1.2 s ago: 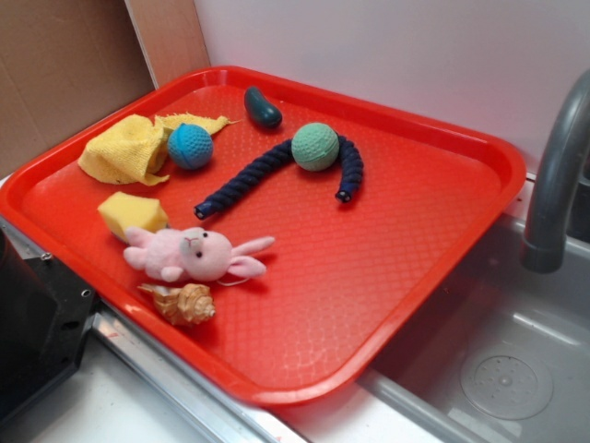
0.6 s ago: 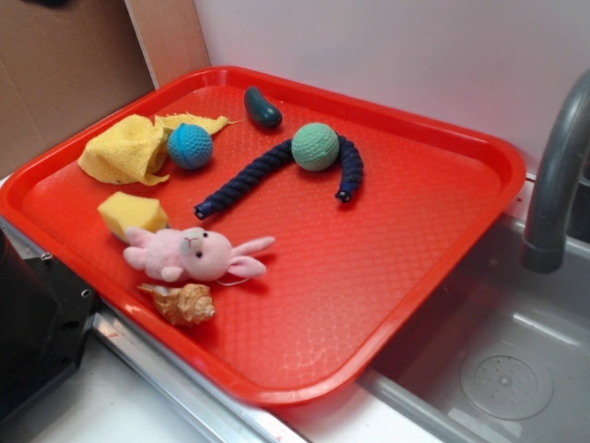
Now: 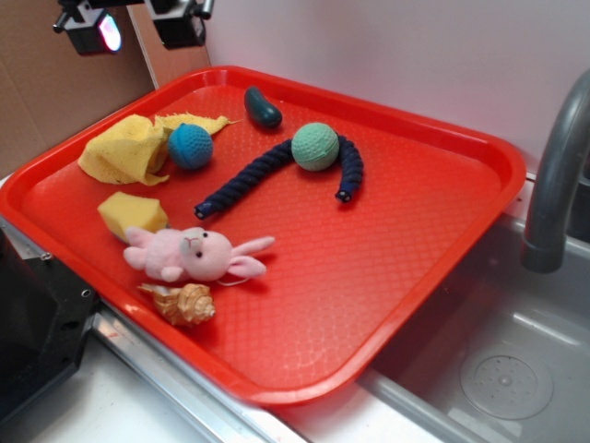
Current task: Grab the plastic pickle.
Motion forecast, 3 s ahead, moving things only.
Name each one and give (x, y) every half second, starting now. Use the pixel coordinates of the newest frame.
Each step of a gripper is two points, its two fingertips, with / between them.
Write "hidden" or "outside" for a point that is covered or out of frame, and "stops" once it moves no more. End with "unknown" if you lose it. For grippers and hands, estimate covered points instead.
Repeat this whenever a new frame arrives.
dark green plastic pickle: (262, 108) (262, 108) (262, 108) (262, 108) (262, 108) (260, 111) (253, 93)
robot's right gripper: (114, 56)/(181, 48) (121, 60)/(189, 51) (206, 87)/(268, 76) (222, 108)/(282, 97) (232, 122)/(291, 113) (236, 131)/(281, 126) (243, 116)/(282, 116)

